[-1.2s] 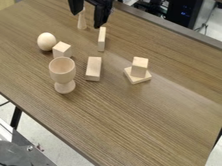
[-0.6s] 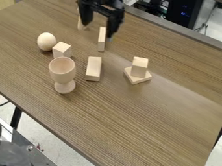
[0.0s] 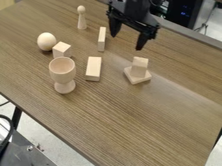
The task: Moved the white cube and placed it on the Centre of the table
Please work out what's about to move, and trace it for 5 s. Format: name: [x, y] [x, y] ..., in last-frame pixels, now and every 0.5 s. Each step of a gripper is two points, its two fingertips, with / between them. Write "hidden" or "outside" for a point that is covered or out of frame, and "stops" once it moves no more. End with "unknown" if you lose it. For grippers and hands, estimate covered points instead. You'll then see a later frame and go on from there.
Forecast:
pale wooden cube: [139, 67] [139, 67] [139, 67] [139, 67] [139, 68] [120, 57] [102, 46] [83, 35] [68, 19] [52, 23] [45, 25]
black robot gripper: [113, 37]/[138, 50] [122, 45]/[149, 56] [123, 54]/[148, 63] [124, 63]/[147, 71] [125, 72]/[147, 78] [108, 62]/[129, 67] [90, 52]/[110, 56] [73, 42]/[92, 45] [59, 27]/[78, 30] [43, 29]/[61, 31] [37, 32]/[54, 33]

